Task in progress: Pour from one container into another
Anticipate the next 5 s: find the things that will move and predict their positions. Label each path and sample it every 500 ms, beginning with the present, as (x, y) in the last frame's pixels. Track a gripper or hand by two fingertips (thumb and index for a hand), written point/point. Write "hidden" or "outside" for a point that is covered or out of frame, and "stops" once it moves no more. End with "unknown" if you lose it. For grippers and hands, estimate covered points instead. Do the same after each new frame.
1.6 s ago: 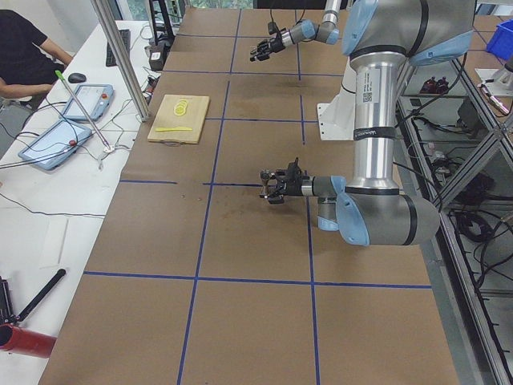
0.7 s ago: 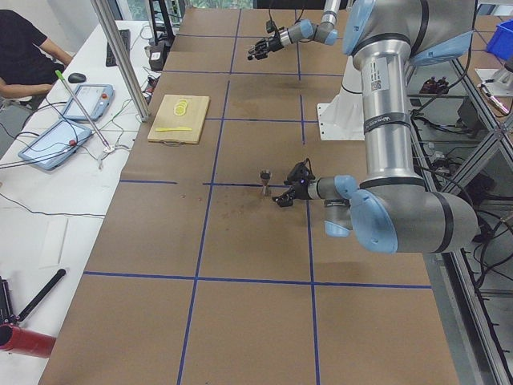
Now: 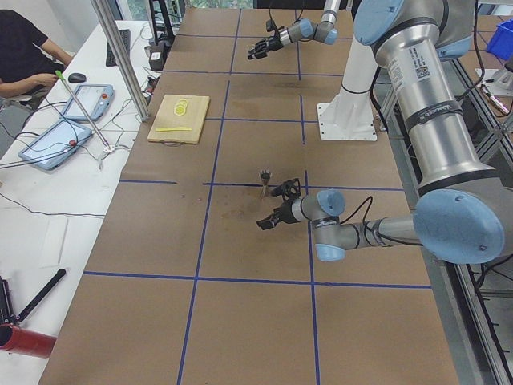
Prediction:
small clear glass: (251, 55) (254, 57) (258, 60) (260, 62) (262, 63) (264, 65) stops
robot's left gripper: (258, 223)/(274, 212) (228, 238)/(245, 226) (220, 228)/(234, 210) (227, 227)/(239, 206) (224, 229)/(236, 208) (226, 226)/(238, 205) stops
robot's right gripper: (247, 58)/(248, 53) (249, 58)/(250, 54) (252, 62)/(253, 58) (258, 67)/(258, 62) (259, 70)/(259, 65) (260, 71)/(260, 66) stops

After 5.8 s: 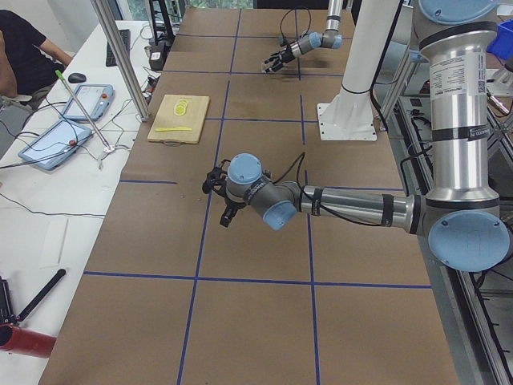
hand on the left: outside outside (2, 38)/(4, 32) (14, 49)/(16, 45) (29, 64)/(32, 63) (44, 80)/(48, 81) (50, 85)/(54, 87) stops
robot's left gripper: (227, 222)/(239, 201) (228, 225)/(240, 204) (230, 226)/(239, 204) (236, 221)/(243, 198) (236, 224)/(243, 201) (222, 243)/(232, 220) (213, 248)/(223, 224) (217, 244)/(226, 219) (217, 236)/(226, 212) stops
robot's right gripper: (265, 72)/(264, 65) (273, 64)/(271, 57) (277, 58)/(275, 52) (270, 41)/(268, 34) (260, 22)/(257, 15) (257, 15)/(255, 9) stops

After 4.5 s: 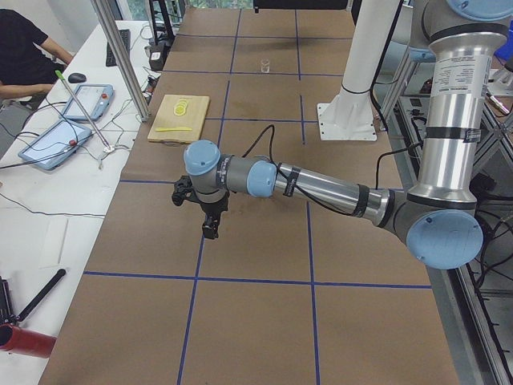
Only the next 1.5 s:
hand on the left: (50, 85)/(54, 87) (50, 85)/(54, 87) (49, 84)/(53, 87) (30, 55)/(34, 58)
robot's left gripper: (215, 236)/(225, 212) (215, 238)/(224, 214) (216, 247)/(225, 222) (217, 273)/(221, 245)

